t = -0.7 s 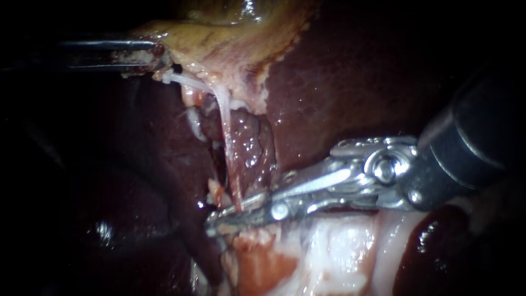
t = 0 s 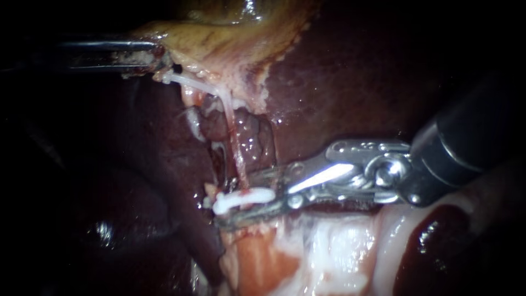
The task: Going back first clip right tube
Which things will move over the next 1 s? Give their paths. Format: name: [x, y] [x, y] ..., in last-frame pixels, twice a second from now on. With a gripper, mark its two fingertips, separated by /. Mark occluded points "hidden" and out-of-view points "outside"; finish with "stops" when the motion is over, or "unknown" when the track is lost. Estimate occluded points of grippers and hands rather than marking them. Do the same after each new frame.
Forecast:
yellow-green gallbladder: [230, 43] [230, 43] [241, 48]
left gripper: [171, 53]/[168, 66] [171, 53]/[168, 66] [185, 62]/[181, 75]
right gripper: [224, 188]/[216, 224] [293, 150]/[281, 202] [329, 140]/[323, 194]

